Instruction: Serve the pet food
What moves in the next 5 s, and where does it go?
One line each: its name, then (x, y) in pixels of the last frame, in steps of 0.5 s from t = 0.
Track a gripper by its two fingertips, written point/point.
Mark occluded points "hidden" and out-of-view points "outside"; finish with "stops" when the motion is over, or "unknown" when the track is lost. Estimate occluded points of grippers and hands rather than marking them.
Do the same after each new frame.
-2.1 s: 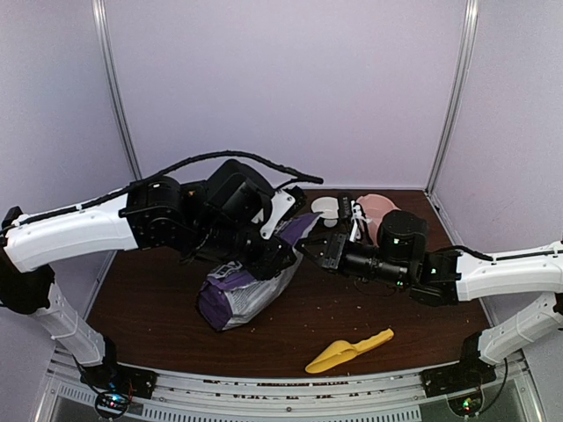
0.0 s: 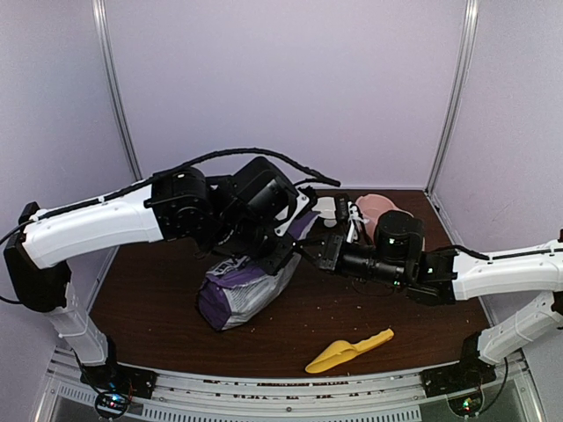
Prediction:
left gripper: (296, 248)/(291, 256) (285, 241)/(280, 249) (276, 236)/(272, 244) (272, 233)/(269, 240) (274, 235)/(271, 240) (279, 240)/(277, 243) (279, 240)/(277, 243) (278, 239)/(276, 243) (277, 239)/(275, 243) (275, 237)/(274, 240) (273, 235)/(271, 238)
right gripper: (296, 243)/(295, 247) (285, 238)/(284, 242) (278, 236)/(276, 241) (275, 237)/(272, 244) (285, 238)/(283, 243) (303, 238)/(302, 242) (298, 238)/(297, 242) (290, 238)/(289, 242) (282, 237)/(281, 242) (277, 235)/(276, 239) (273, 231)/(272, 236)

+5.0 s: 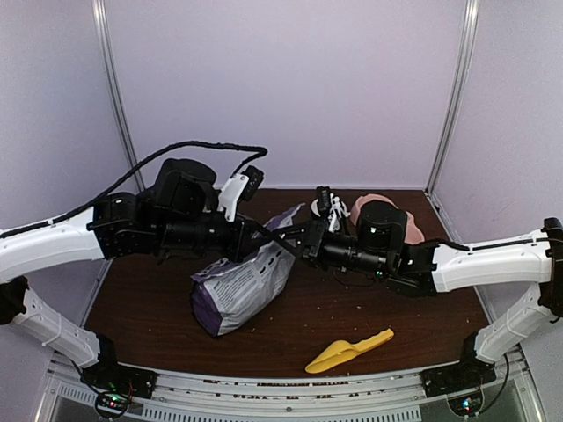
purple and silver pet food bag: (245, 277) (243, 275) (243, 276) (244, 276) (239, 268) (238, 269) (237, 270) (234, 269) (228, 266) stops
left gripper: (273, 235)/(271, 238) (268, 232)/(267, 236) (267, 234)/(266, 236) (267, 228)/(265, 231) (242, 207)/(240, 212) (241, 211)/(239, 214) (243, 213)/(241, 216) (238, 210)/(236, 215) (224, 203)/(216, 213) (234, 210)/(221, 223) (228, 229)/(214, 244)
right gripper: (273, 231)/(272, 236) (267, 229)/(267, 234) (269, 235)/(269, 239) (273, 248)/(273, 252) (304, 254)/(303, 257) (299, 238)/(299, 242) (259, 223)/(258, 227) (258, 232)/(258, 236) (281, 227)/(281, 230) (284, 231)/(284, 235) (279, 231)/(279, 236)

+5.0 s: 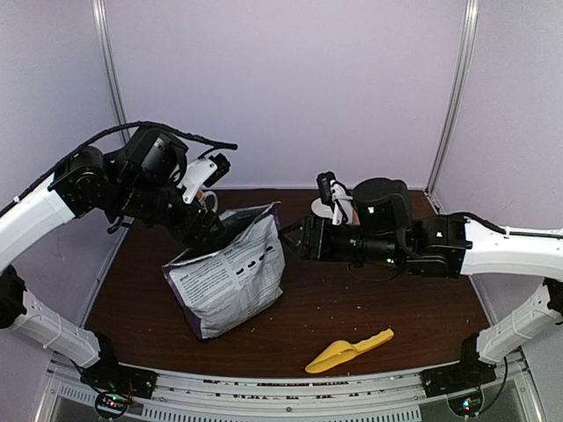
purple and silver pet food bag: (229, 269) (226, 267) (204, 266) (197, 262) (190, 259) (183, 256) (239, 258) (289, 260) (297, 263) stops
left gripper: (227, 230)/(214, 245) (212, 239)/(189, 257) (182, 223)/(174, 230) (178, 221)/(170, 229) (173, 220)/(167, 229) (169, 219)/(164, 229) (240, 227)/(236, 234) (298, 230)/(294, 236) (311, 235)/(307, 241) (315, 236)/(310, 242) (318, 237)/(313, 244)
right gripper: (279, 231)/(279, 236) (277, 235)/(277, 239) (286, 256)/(286, 261) (306, 253)/(306, 257) (327, 249)/(327, 252) (348, 245)/(348, 248) (347, 245)/(347, 249) (342, 248)/(342, 253) (345, 236)/(353, 254) (344, 232)/(353, 251) (338, 234)/(341, 246)

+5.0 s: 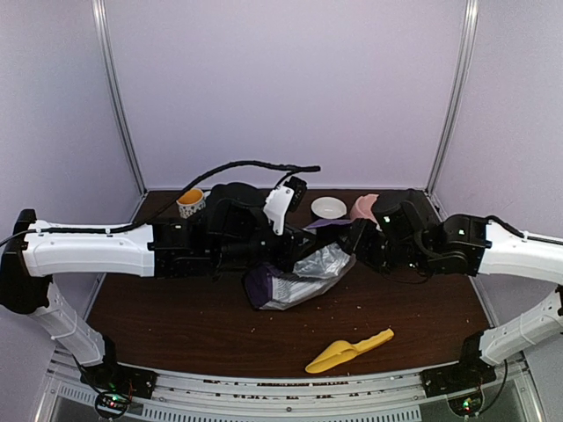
purple and silver pet food bag: (297, 265) (302, 269) (303, 271) (300, 271) (297, 273) (294, 274) (293, 272) (293, 270) (289, 268) (281, 263) (274, 263)
left gripper: (318, 237)/(313, 244) (318, 240)/(313, 247) (315, 247)/(311, 253) (308, 248)/(305, 255) (312, 260)/(308, 267) (314, 271)/(310, 277) (310, 266)/(305, 274) (305, 262)/(301, 270) (301, 260)/(297, 267) (286, 245)/(283, 253) (276, 248)/(272, 254)
right gripper: (338, 234)/(341, 246) (353, 260)/(349, 271) (351, 267)/(346, 276) (340, 266)/(334, 276) (332, 273)/(327, 283) (323, 279)/(320, 290) (319, 276)/(315, 287) (315, 275)/(311, 286) (316, 288)/(311, 297) (336, 280)/(335, 285) (341, 292)/(339, 298)

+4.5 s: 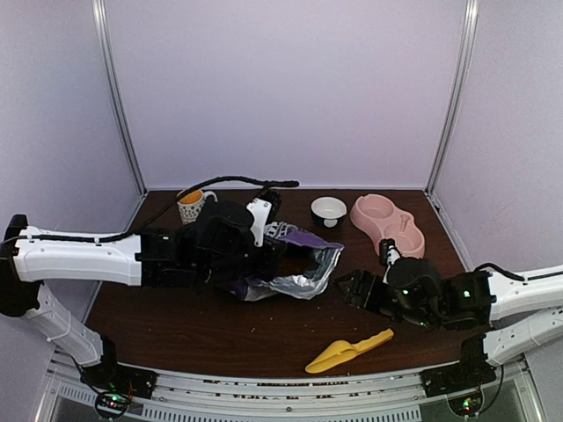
purple and silver pet food bag: (281, 263) (274, 263) (267, 263) stops
yellow plastic scoop: (346, 352) (346, 352) (346, 352) (346, 353) (345, 361) (342, 360) (339, 348) (337, 337) (340, 329) (333, 340) (329, 346)
left gripper: (287, 245)/(283, 253) (276, 248)/(273, 254) (266, 250)/(262, 256) stops
right gripper: (336, 279)/(334, 284) (340, 291)/(339, 297) (345, 304)/(344, 310) (336, 331)/(347, 341) (331, 356)/(352, 369) (335, 360)/(359, 379) (338, 359)/(360, 380) (346, 364)/(360, 368) (350, 346)/(365, 358) (343, 348)/(363, 364) (340, 359)/(362, 373)

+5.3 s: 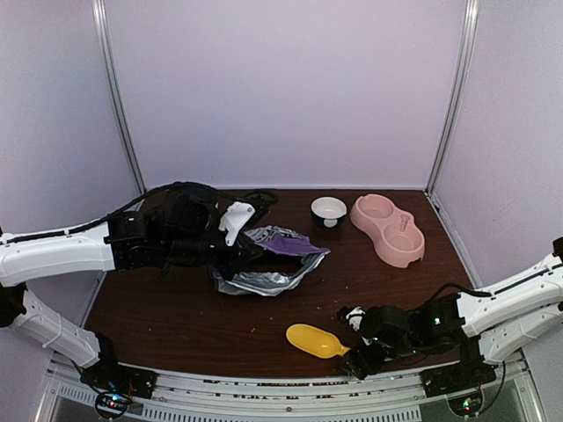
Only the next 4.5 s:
purple and silver pet food bag: (267, 261) (267, 261) (267, 261) (267, 261) (266, 261) (265, 258) (263, 257) (257, 239) stops
yellow plastic scoop: (328, 346) (330, 344) (328, 342) (331, 328) (328, 312) (338, 302) (358, 287) (360, 270) stops
left gripper: (265, 251)/(261, 255) (265, 251)/(261, 255) (265, 251)/(261, 255) (265, 250)/(261, 255) (265, 249)/(261, 253) (264, 245)/(260, 250) (264, 241)/(260, 247) (250, 206)/(247, 210) (248, 203)/(245, 207) (239, 196)/(237, 199)
right gripper: (340, 365)/(361, 379) (345, 369)/(362, 385) (349, 370)/(365, 386) (353, 365)/(363, 366) (349, 343)/(359, 346) (354, 330)/(369, 341) (367, 310)/(390, 328) (366, 295)/(390, 316) stops

